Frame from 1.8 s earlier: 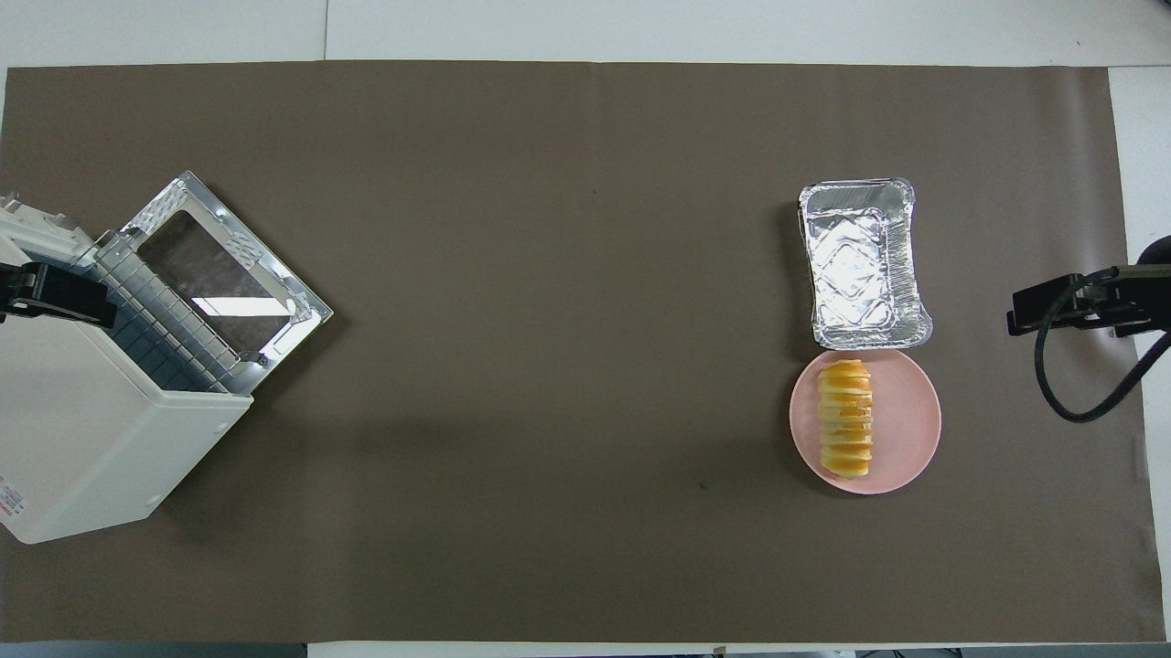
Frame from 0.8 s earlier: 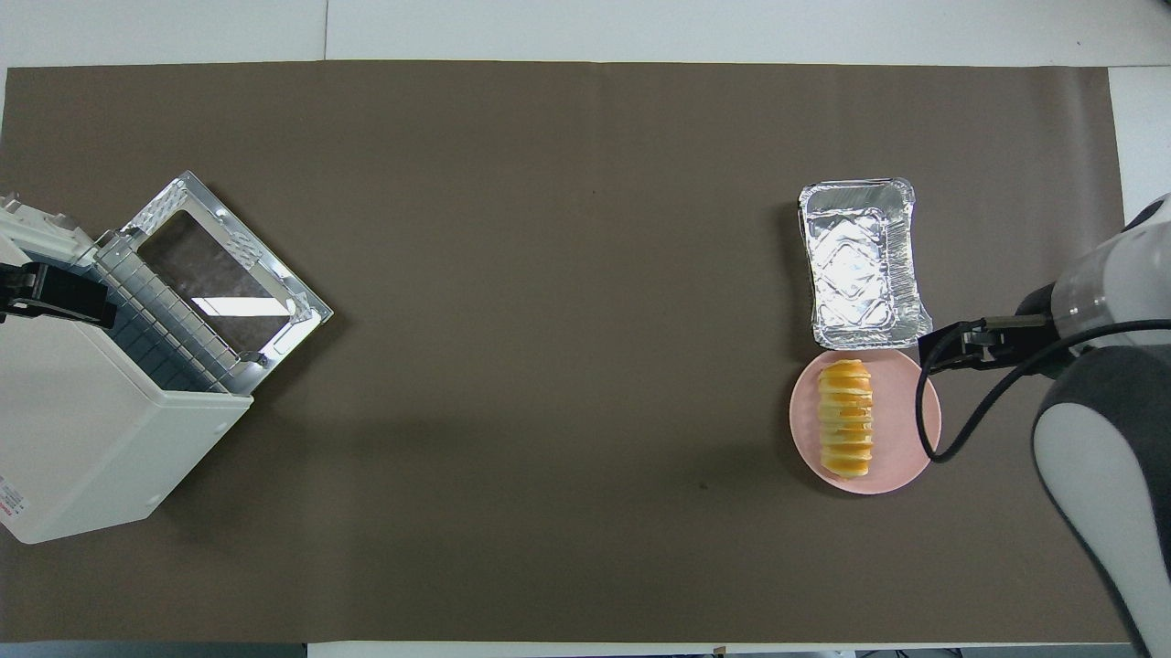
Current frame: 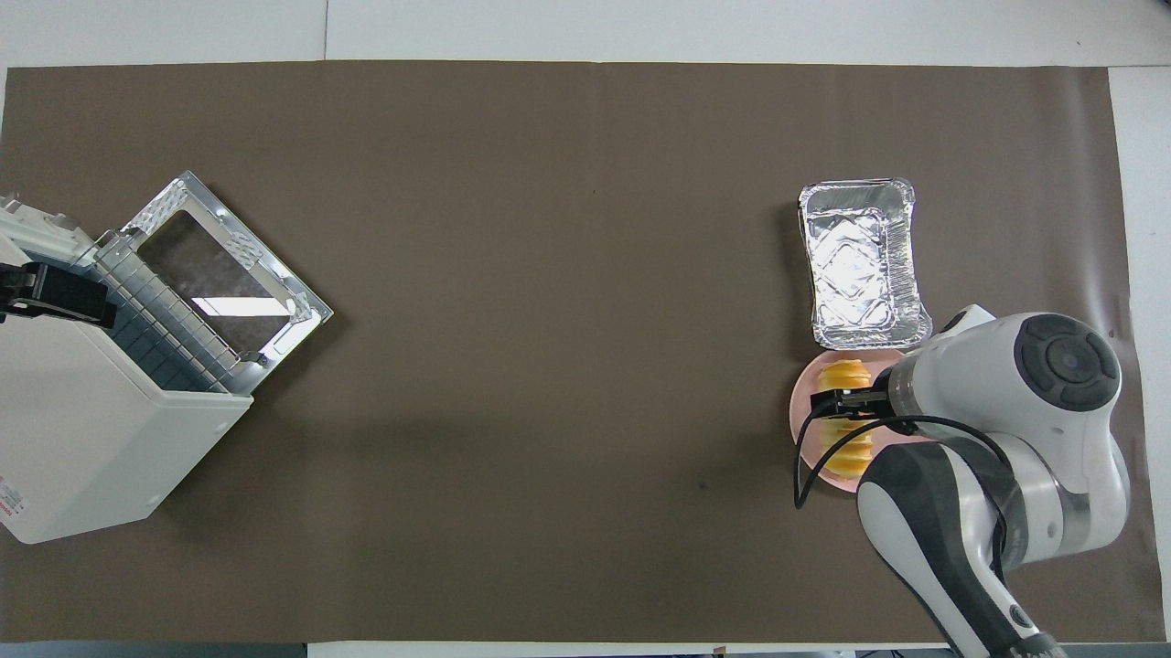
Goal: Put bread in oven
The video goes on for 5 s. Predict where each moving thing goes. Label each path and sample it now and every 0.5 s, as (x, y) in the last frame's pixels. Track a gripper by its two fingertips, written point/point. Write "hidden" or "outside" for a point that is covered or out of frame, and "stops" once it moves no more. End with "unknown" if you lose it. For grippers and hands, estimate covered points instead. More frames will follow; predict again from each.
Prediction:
ridged golden bread loaf: (845, 419) (845, 419) (845, 419) (847, 422) (862, 400) (882, 319) (884, 269) (870, 263) (858, 270) stops
robot's right gripper: (893, 409)/(822, 410) (894, 410)/(827, 407) (886, 424)/(823, 419) (856, 423)/(831, 422) (863, 414)/(849, 413) (886, 324)/(868, 323) (888, 272)/(872, 271) (871, 270)/(855, 269) (876, 274)/(840, 272) (907, 259)/(845, 259) (951, 271)/(891, 273)

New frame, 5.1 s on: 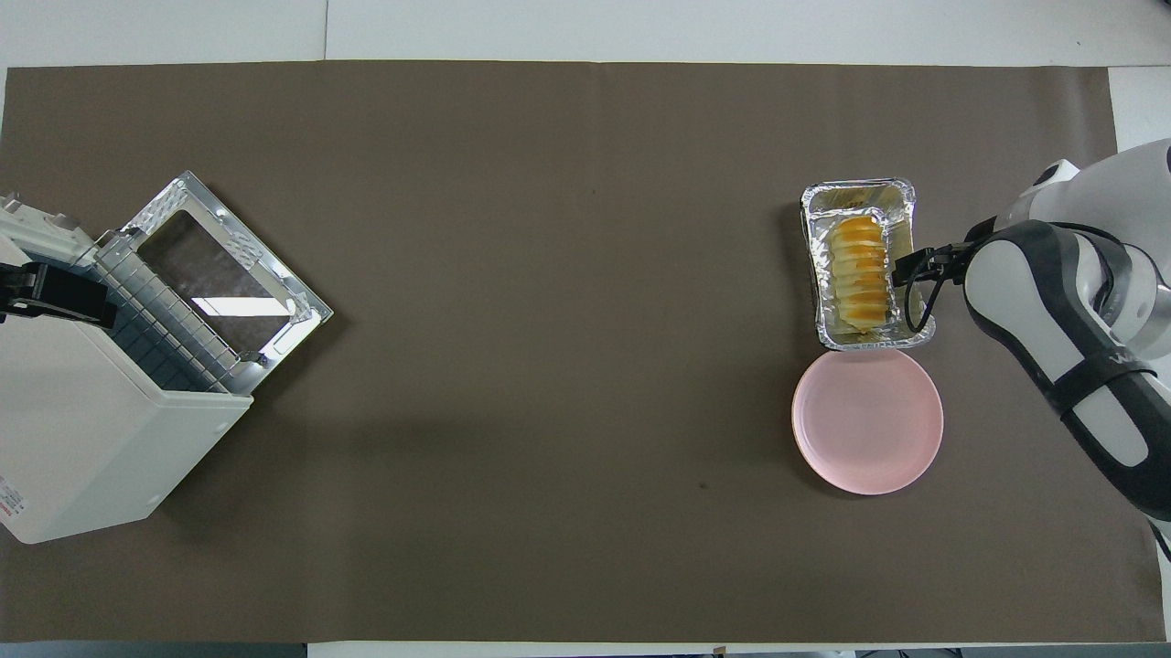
ridged golden bread loaf: (860, 272) (866, 272) (874, 265) (779, 232) (654, 228) (566, 249) (554, 252) stops
aluminum foil tray: (865, 263) (872, 263) (881, 258) (782, 222) (649, 217) (558, 240) (549, 242) stops
robot's left gripper: (86, 312)/outside (86, 312)/outside (86, 312)/outside (86, 312)/outside (86, 312)/outside (86, 312)/outside (86, 312)/outside (86, 312)/outside (113, 296)/(6, 297) (274, 220)/(178, 229) (504, 204)/(420, 221)
robot's right gripper: (950, 277)/(893, 280) (933, 285)/(909, 287) (918, 286)/(917, 286) (882, 239)/(880, 240) (697, 249)/(696, 249) (595, 274)/(594, 274) (599, 273)/(586, 274) (642, 257)/(580, 258) (803, 220)/(720, 213) (1017, 261)/(921, 256) (1031, 280)/(940, 274)

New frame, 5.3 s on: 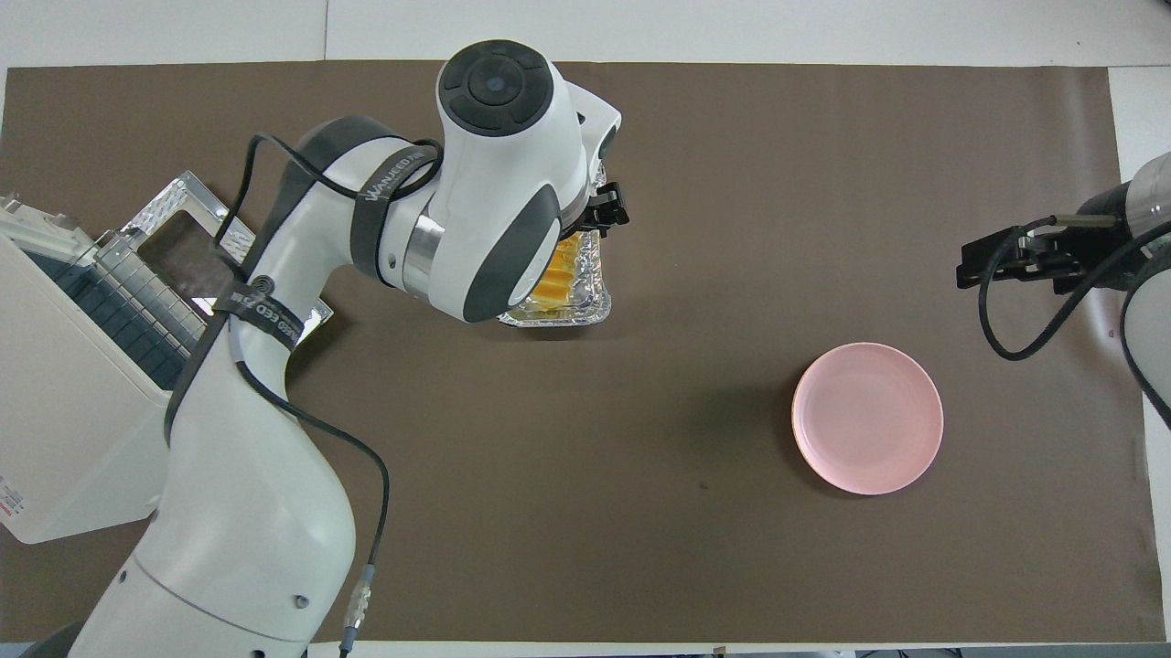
ridged golden bread loaf: (554, 252) (554, 252) (554, 252) (554, 252) (545, 249) (473, 219) (317, 219) (201, 254) (159, 284) (136, 307) (131, 319)
aluminum foil tray: (549, 241) (549, 241) (549, 241) (551, 243) (541, 238) (467, 212) (307, 215) (187, 250) (146, 280) (124, 303) (121, 311)
robot's left gripper: (592, 224)/(517, 241) (636, 259)/(570, 270) (638, 256)/(574, 267) (636, 274)/(596, 281) (606, 275)/(600, 276) (537, 241)/(536, 242) (378, 199)/(377, 199) (255, 230)/(254, 231) (210, 254)/(209, 255) (186, 277)/(185, 278) (174, 300)/(173, 301)
robot's right gripper: (1053, 283)/(963, 278) (1065, 289)/(973, 287) (1064, 286)/(974, 294) stops

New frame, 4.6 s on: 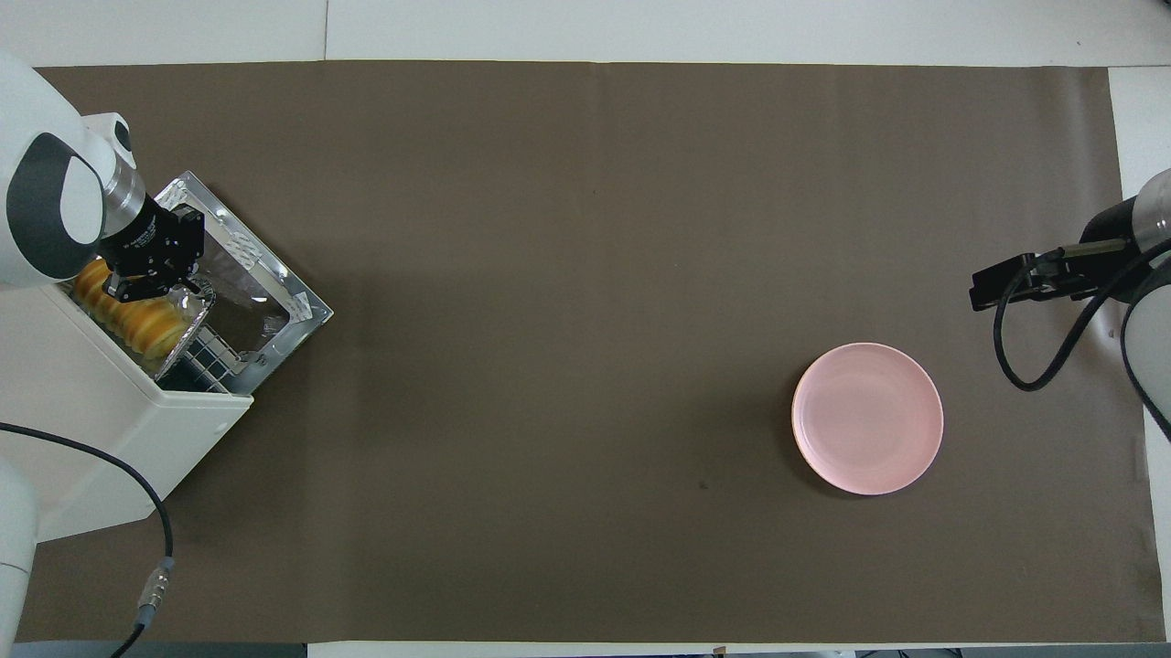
robot's left gripper: (181, 281)/(180, 282) (174, 303)/(173, 304) (172, 309)/(171, 310) (193, 294)/(159, 323) (189, 242)/(123, 292) (166, 251)/(80, 287) (104, 303)/(11, 329) (112, 329)/(14, 336) (115, 305)/(16, 309) (125, 294)/(24, 295) (139, 298)/(40, 297)

